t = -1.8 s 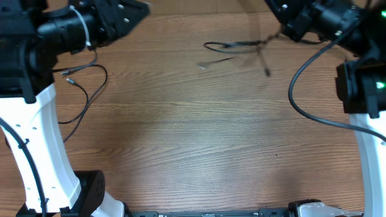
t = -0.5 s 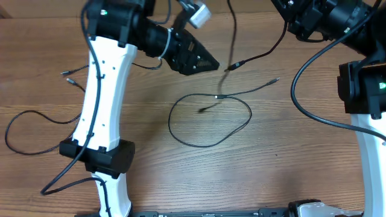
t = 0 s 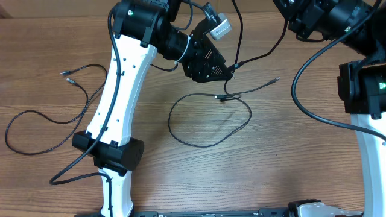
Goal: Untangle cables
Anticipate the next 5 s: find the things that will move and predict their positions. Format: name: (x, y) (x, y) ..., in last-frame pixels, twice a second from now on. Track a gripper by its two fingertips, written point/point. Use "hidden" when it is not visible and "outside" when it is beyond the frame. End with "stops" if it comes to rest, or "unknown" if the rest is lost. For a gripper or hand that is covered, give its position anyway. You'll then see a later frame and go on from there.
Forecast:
black USB cable with large plug: (250, 46) (232, 51) (252, 48) (246, 53) (212, 93) (204, 91) (199, 83) (195, 70) (191, 57) (223, 52) (264, 49)
robot's left gripper: (225, 63)/(232, 76) (232, 55)/(236, 67) (253, 64)/(254, 68) (243, 58)/(244, 58) (224, 45)/(224, 45) (211, 27)/(211, 27) outside outside outside outside outside
robot's right gripper: outside outside outside outside (247, 12)/(265, 7) (251, 49)/(276, 45) (220, 70)/(240, 57) (176, 66)/(183, 54) (191, 58)/(191, 58) (221, 16)/(221, 16) outside

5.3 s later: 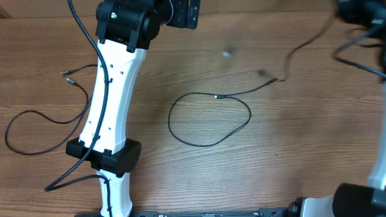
black USB cable with large plug: (288, 47) (322, 68) (355, 89) (377, 109) (380, 121) hidden hidden (380, 127) stops
robot's left gripper: (159, 1)/(196, 8) (173, 17)/(207, 25) (186, 30)/(218, 37) (201, 44)/(232, 55) (199, 43)/(228, 52) (194, 55)/(219, 64) (185, 54)/(210, 64) (97, 76)/(138, 85) (107, 97)/(141, 94) (121, 100)/(154, 97) (124, 97)/(159, 94)
robot's right gripper: outside outside outside outside outside (278, 40)/(306, 48) (254, 64)/(283, 74) (230, 84)/(267, 88) (231, 90)/(269, 98) (239, 88)/(267, 100) (229, 110)/(255, 120)

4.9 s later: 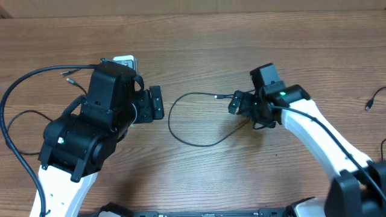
short thin black cable: (215, 112) (215, 112) (214, 112) (209, 102) (231, 75) (269, 58) (304, 56) stops
robot's left gripper: (123, 96)/(159, 94) (123, 97)/(161, 94) (123, 97)/(161, 94) (123, 96)/(161, 94) (125, 93)/(163, 91) (130, 93)/(167, 91) (146, 88)/(181, 87) (162, 82)/(195, 82) (164, 82)/(197, 83) (165, 81)/(197, 82) (167, 74)/(199, 75)
robot's right gripper: (231, 108)/(257, 118) (230, 109)/(253, 125) (240, 121)/(242, 123) (217, 86)/(217, 86) (237, 25)/(237, 25) outside outside (383, 13)/outside (296, 49)/(316, 42) (285, 75)/(297, 58) (281, 83)/(282, 81)

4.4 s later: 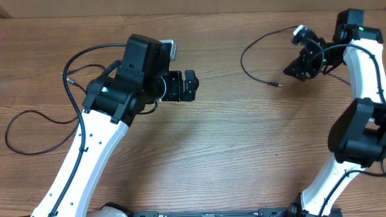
short thin black cable: (306, 57) (306, 57) (305, 57) (310, 54) (334, 52) (357, 64) (362, 61) stops
robot's left gripper: (165, 82)/(197, 83) (167, 75)/(199, 76) (167, 74)/(200, 75) (167, 74)/(200, 75) (166, 77)/(199, 78) (166, 77)/(199, 78) (169, 79)/(201, 80) (154, 76)/(185, 78) (60, 89)/(97, 77) (61, 96)/(99, 88) (53, 97)/(95, 90)
robot's right gripper: (286, 71)/(299, 54) (280, 86)/(285, 76) (269, 85)/(271, 82) (270, 73)/(270, 73) (341, 22)/(341, 22) outside (365, 20)/outside (262, 32)/(285, 29) (182, 55)/(203, 45) (113, 59)/(138, 52) (85, 90)/(110, 87)

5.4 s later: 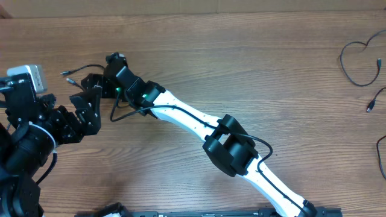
long black cable: (62, 113) (62, 113) (62, 113) (62, 112) (69, 107) (103, 87) (162, 57) (270, 36) (296, 34) stops
robot's left gripper: (58, 96)/(99, 91) (67, 95)/(107, 92) (77, 97)/(114, 96) (85, 100)/(120, 100) (92, 100)/(124, 102) (93, 101)/(125, 103) (93, 101)/(126, 103) (95, 105)/(127, 106) (100, 104)/(131, 107) stops
robot's right gripper: (87, 82)/(113, 84) (93, 94)/(112, 100) (85, 96)/(92, 98) (90, 88)/(107, 94) (104, 85)/(104, 85) (125, 53)/(125, 53) outside outside outside outside (276, 9)/(296, 24)

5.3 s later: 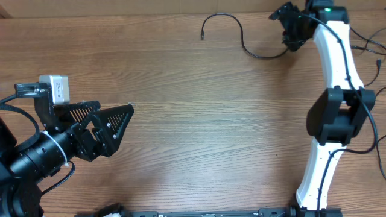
long black cable: (296, 35) (296, 35) (296, 35) (298, 34) (306, 31) (313, 28) (364, 79) (376, 104) (375, 109) stops
short thin black cable: (361, 61) (361, 61) (361, 61) (361, 61) (361, 61) (361, 61) (370, 63) (369, 65) stops
robot's left gripper: (101, 103)/(131, 107) (101, 103)/(131, 107) (98, 104)/(130, 107) (98, 104)/(130, 106) (98, 104)/(130, 107) (96, 107)/(128, 107) (94, 108)/(127, 107) (96, 111)/(128, 110) (83, 83)/(119, 89) (62, 84)/(97, 85) (57, 104)/(87, 101)
robot's right gripper: (269, 19)/(282, 41) (246, 28)/(252, 52) (251, 39)/(254, 63) (253, 45)/(255, 62) (264, 49)/(264, 49) (301, 34)/(301, 34) outside outside outside outside (352, 37)/outside

